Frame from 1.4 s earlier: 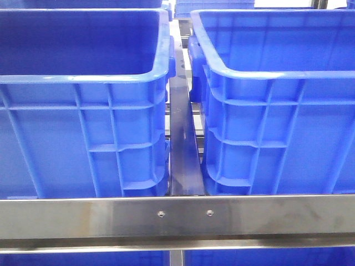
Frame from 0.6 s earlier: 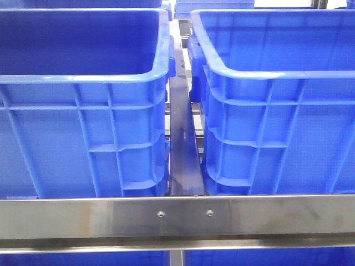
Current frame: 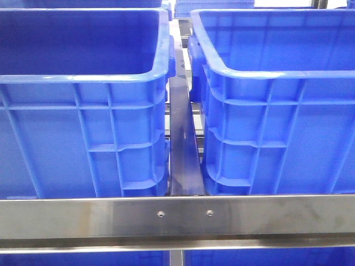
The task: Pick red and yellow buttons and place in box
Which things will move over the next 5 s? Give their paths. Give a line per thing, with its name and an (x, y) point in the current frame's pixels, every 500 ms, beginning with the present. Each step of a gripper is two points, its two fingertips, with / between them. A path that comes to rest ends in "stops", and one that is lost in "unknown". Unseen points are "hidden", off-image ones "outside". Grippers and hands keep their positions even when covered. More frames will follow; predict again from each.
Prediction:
left gripper: outside outside outside (0, 101)/(12, 98) (48, 66)/(61, 61) (96, 32)/(109, 24) (139, 11)/(153, 2) (142, 11)/(156, 2) stops

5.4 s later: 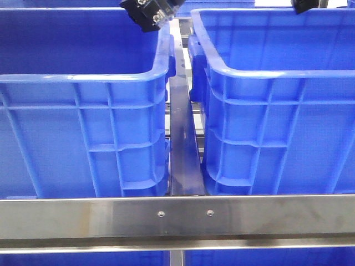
red push button: (159, 5) (160, 6) (248, 1) (290, 18) (301, 44) (291, 69) (287, 80) stops
left gripper: (144, 11)/(158, 2) (145, 11)/(158, 2) (146, 9)/(175, 0) (145, 12)/(177, 0) (145, 13)/(177, 0) (145, 13)/(177, 0) (145, 13)/(177, 0) (145, 14)/(177, 0) (134, 19)/(169, 8) (112, 22)/(151, 13) (51, 19)/(97, 10)
right gripper: outside outside outside (301, 8)/(312, 16) (293, 30)/(307, 36) (281, 59)/(299, 62) (272, 65)/(298, 68) (270, 49)/(303, 51) outside outside outside

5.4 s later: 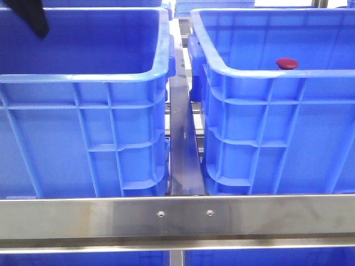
yellow push button: hidden hidden hidden hidden hidden (51, 35) (76, 20) (115, 1) (135, 1) stops
left gripper: (1, 42)/(43, 37) (3, 91)/(42, 84) (22, 104)/(53, 99) (32, 103)/(50, 97) (33, 80)/(49, 72) (34, 58)/(49, 47) (63, 31)/(76, 21) (105, 7)/(117, 0) (124, 7)/(136, 0) stops

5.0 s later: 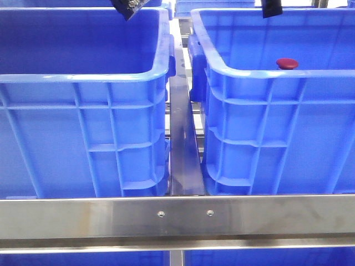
yellow push button: (133, 1) (202, 3) (271, 4) (311, 27) (344, 56) (346, 69) (341, 79) stops
left gripper: (122, 8)/(134, 0) outside outside outside outside outside (93, 3)/(122, 0) outside outside outside outside
right gripper: outside outside outside outside (345, 44)/(354, 51) (336, 53)/(354, 58) (324, 65)/(354, 67) (342, 38)/(354, 40) outside outside outside

